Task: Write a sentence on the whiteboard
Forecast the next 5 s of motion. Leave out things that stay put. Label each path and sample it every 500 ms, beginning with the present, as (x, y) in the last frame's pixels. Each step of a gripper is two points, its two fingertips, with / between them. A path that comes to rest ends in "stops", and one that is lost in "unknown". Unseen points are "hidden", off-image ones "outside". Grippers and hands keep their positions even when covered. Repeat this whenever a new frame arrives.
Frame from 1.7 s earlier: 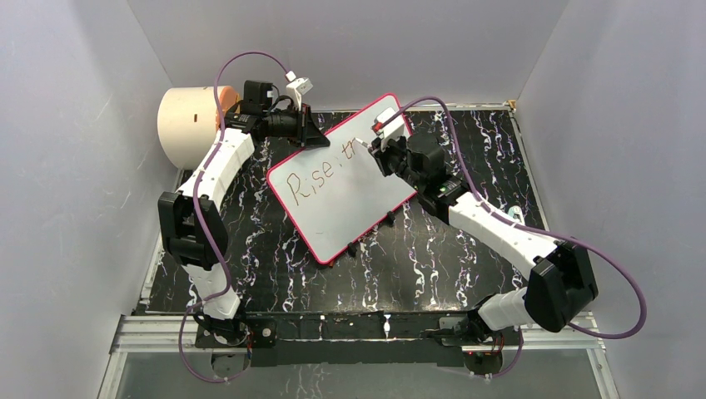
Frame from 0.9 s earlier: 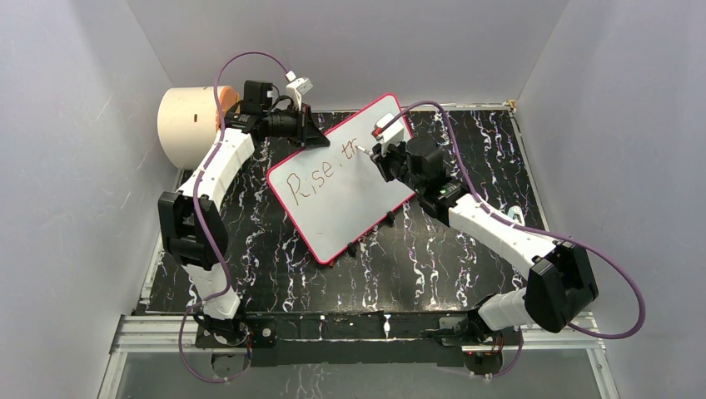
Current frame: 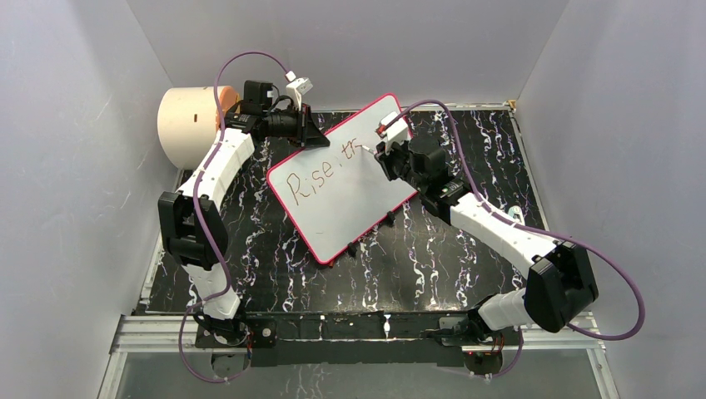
white marker pen: (374, 152) (377, 150) (375, 147) (374, 147) (375, 156) (376, 164) (367, 183) (359, 194) (355, 198) stops
robot's left gripper: (329, 145)/(330, 145) (330, 145)/(330, 145) (330, 145)/(330, 145) (330, 145)/(330, 145) (329, 145)/(330, 145) (329, 145)/(330, 145) (329, 145)/(330, 145) (329, 144)/(330, 145) (323, 152)/(329, 154) (304, 156)/(314, 158) (304, 163)/(306, 163)
robot's right gripper: (377, 154)/(379, 152) (381, 151)/(383, 150) (379, 147)/(381, 146) (376, 148)/(378, 147) (376, 156)/(378, 155) (377, 166)/(379, 165) (375, 175)/(376, 173) (360, 194)/(362, 192) (358, 198)/(360, 196) stops

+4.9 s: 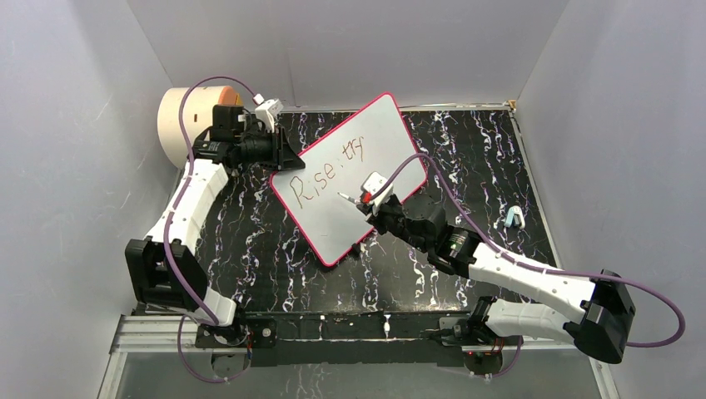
white marker pen: (355, 202) (353, 208) (352, 212) (350, 212) (347, 211) (345, 209) (344, 212) (345, 215) (346, 215) (349, 210) (349, 209)
robot's right gripper: (358, 203)/(359, 201) (356, 209)/(357, 207) (353, 212)/(354, 210) (352, 210)/(353, 208) (350, 209)/(351, 207) (348, 209)/(350, 207) (343, 208)/(345, 206) (346, 217)/(347, 215) (351, 213)/(353, 211) (351, 207)/(353, 205) (350, 208)/(352, 206)

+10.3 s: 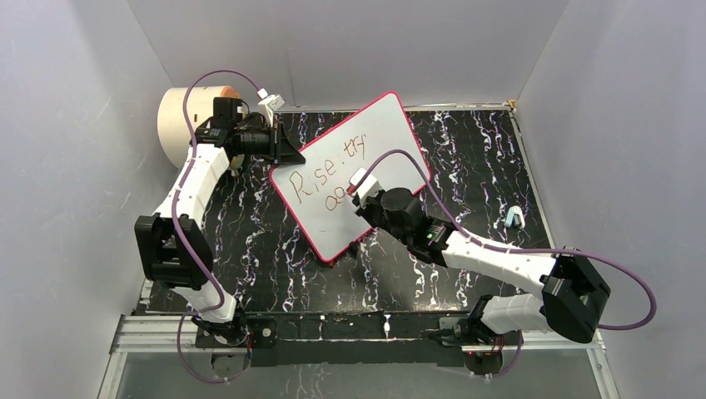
white marker pen: (357, 199) (358, 203) (361, 213) (361, 218) (359, 219) (357, 217) (356, 217) (357, 217) (361, 212) (364, 203) (368, 194)
robot's right gripper: (358, 199)/(360, 197) (360, 203)/(362, 201) (364, 212)/(365, 210) (363, 219)/(364, 217) (359, 218)/(361, 216) (358, 217)/(360, 215) (360, 218)/(361, 216) (364, 218)/(365, 217) (365, 215)/(366, 214) (368, 203)/(370, 201) (370, 192)/(372, 191)

